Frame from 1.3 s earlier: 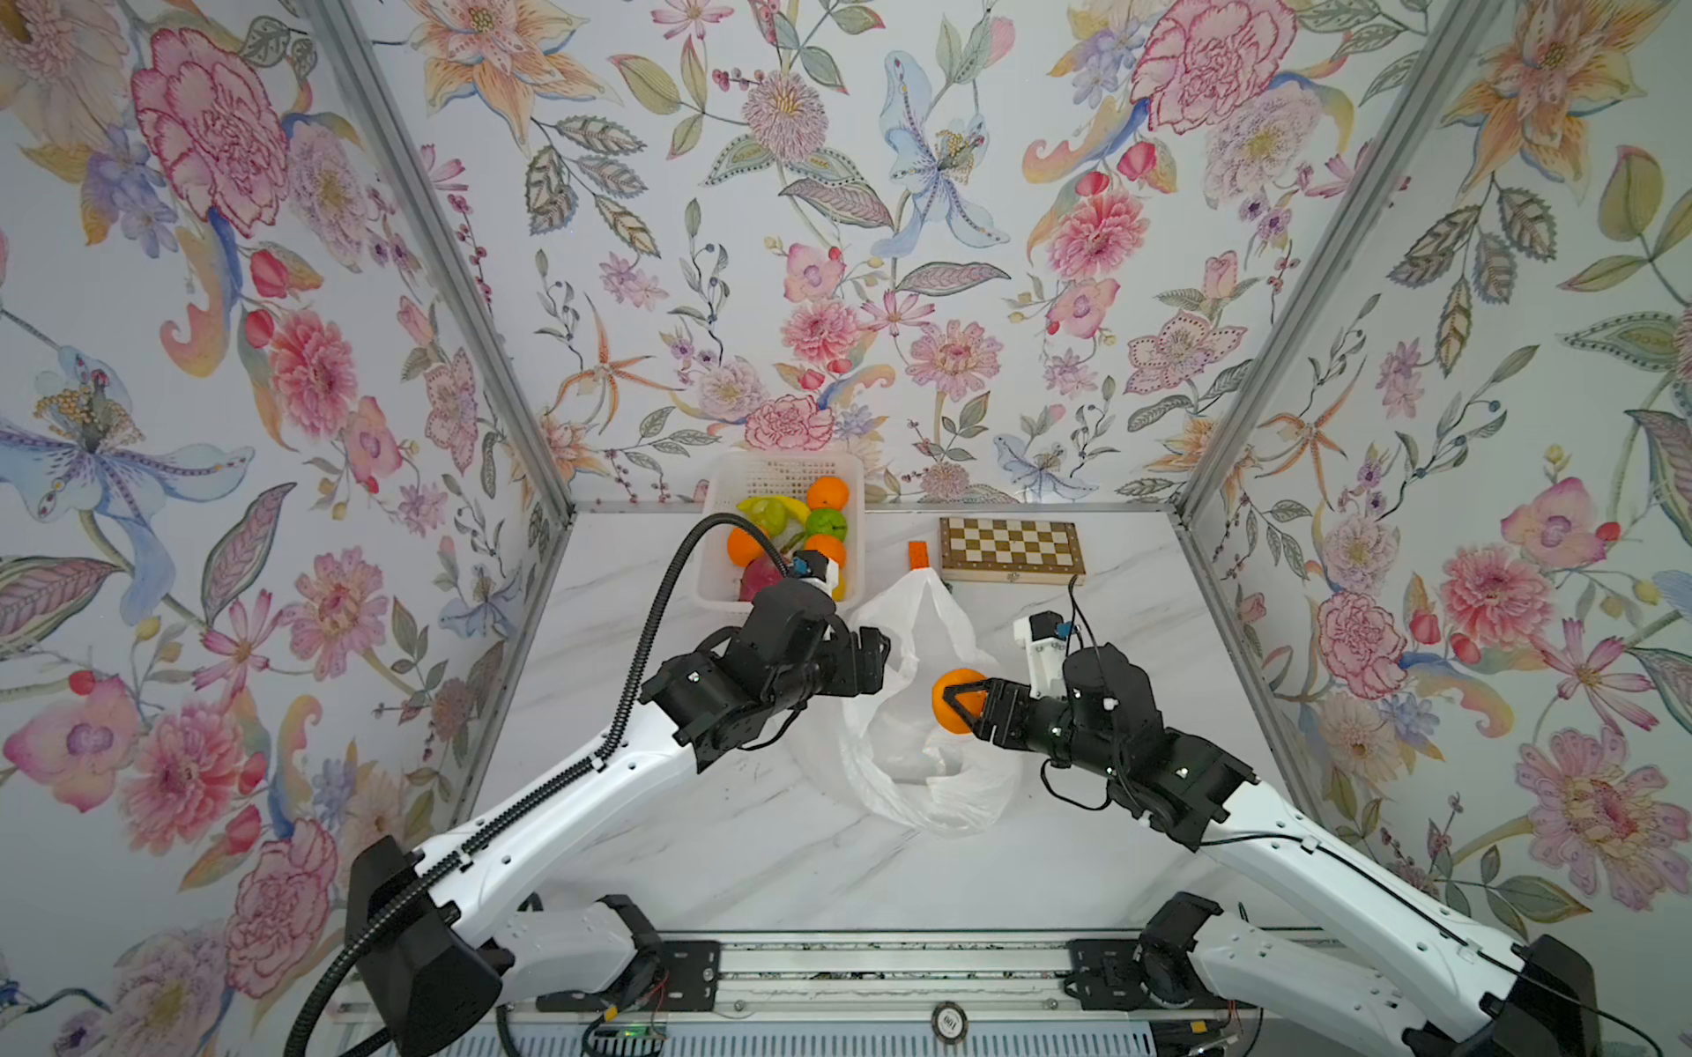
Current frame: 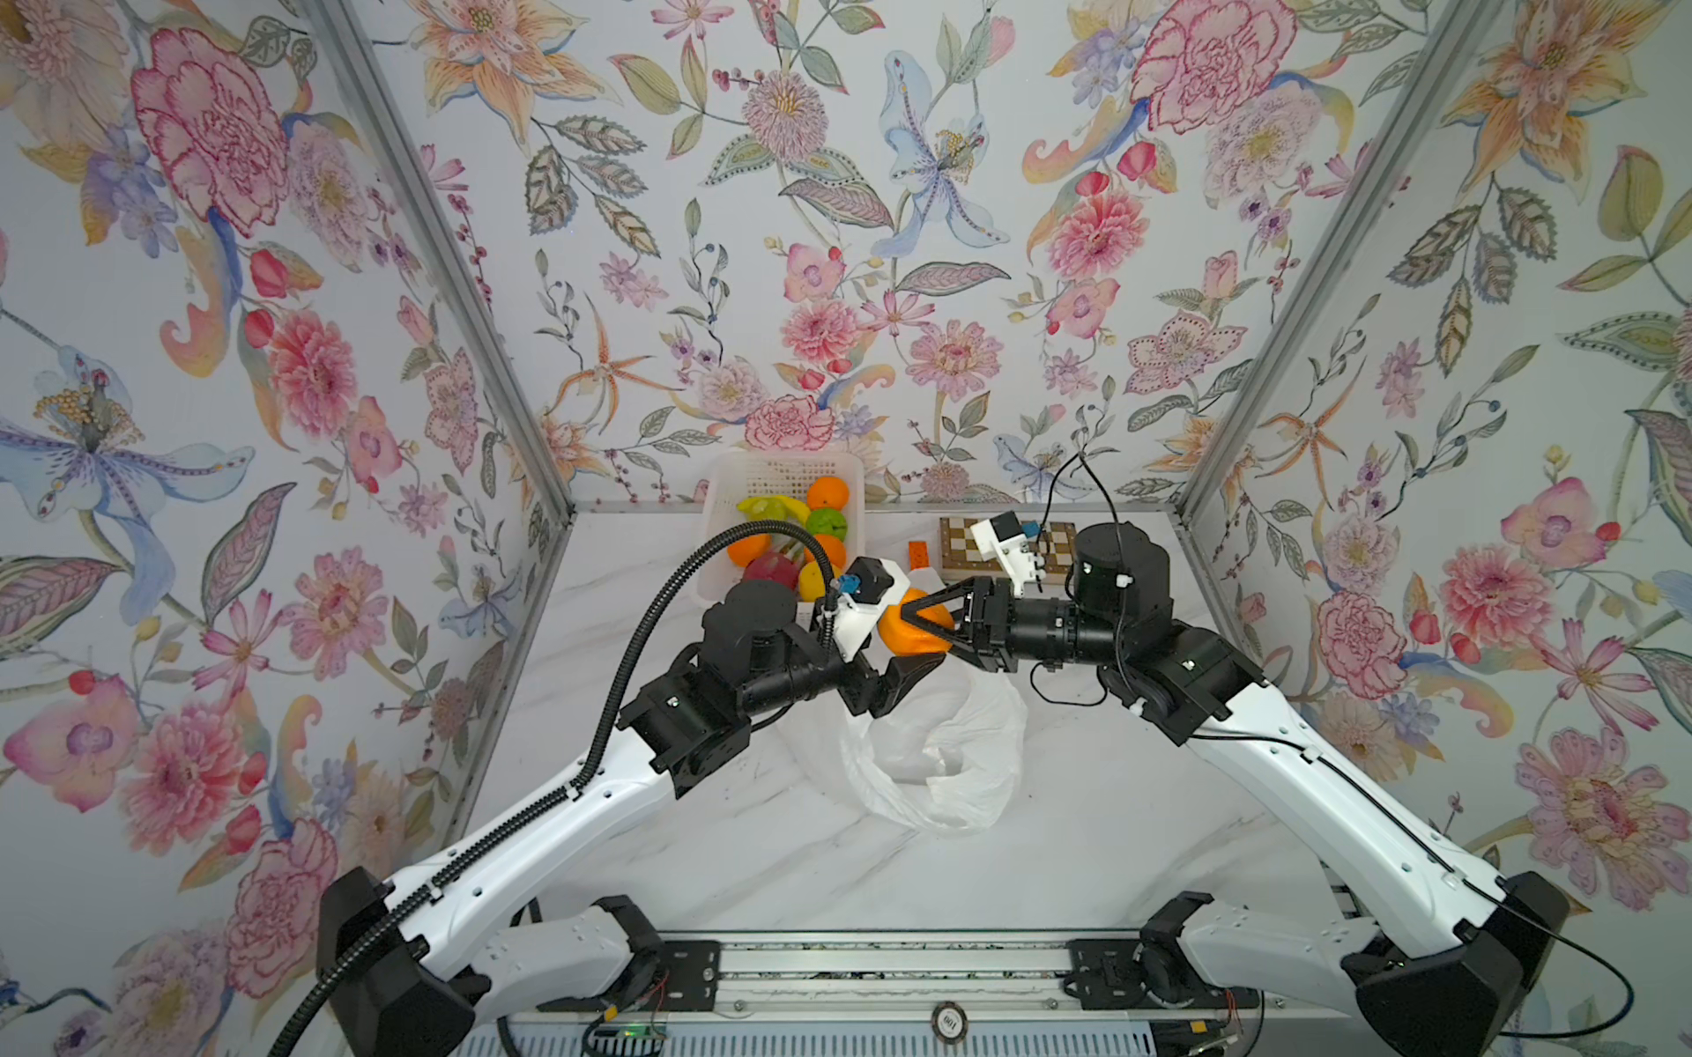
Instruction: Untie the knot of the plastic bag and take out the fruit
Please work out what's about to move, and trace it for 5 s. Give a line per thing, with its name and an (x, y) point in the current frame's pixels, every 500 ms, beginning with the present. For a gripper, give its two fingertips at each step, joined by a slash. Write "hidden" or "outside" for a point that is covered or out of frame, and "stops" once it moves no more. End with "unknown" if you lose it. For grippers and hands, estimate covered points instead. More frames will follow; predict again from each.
orange fruit: (912, 624) (881, 588) (794, 527) hidden hidden hidden (783, 518) stops
robot's left gripper: (905, 604)/(941, 655) (877, 580)/(914, 611) (764, 508)/(809, 509) (752, 533)/(787, 522) (786, 515)/(815, 501) (763, 536)/(808, 514) (717, 504)/(774, 481) (639, 643)/(710, 634) (613, 695)/(681, 692) (623, 648)/(689, 647) (620, 642)/(687, 641)
robot's right gripper: (903, 614)/(915, 630) (911, 588)/(933, 617) (962, 545)/(988, 577) (949, 546)/(979, 580) (948, 535)/(981, 569) (963, 534)/(1000, 567) (1014, 558)/(1055, 591) (1116, 625)/(1169, 663) (1083, 660)/(1146, 673) (1107, 642)/(1172, 655) (1108, 646)/(1173, 659)

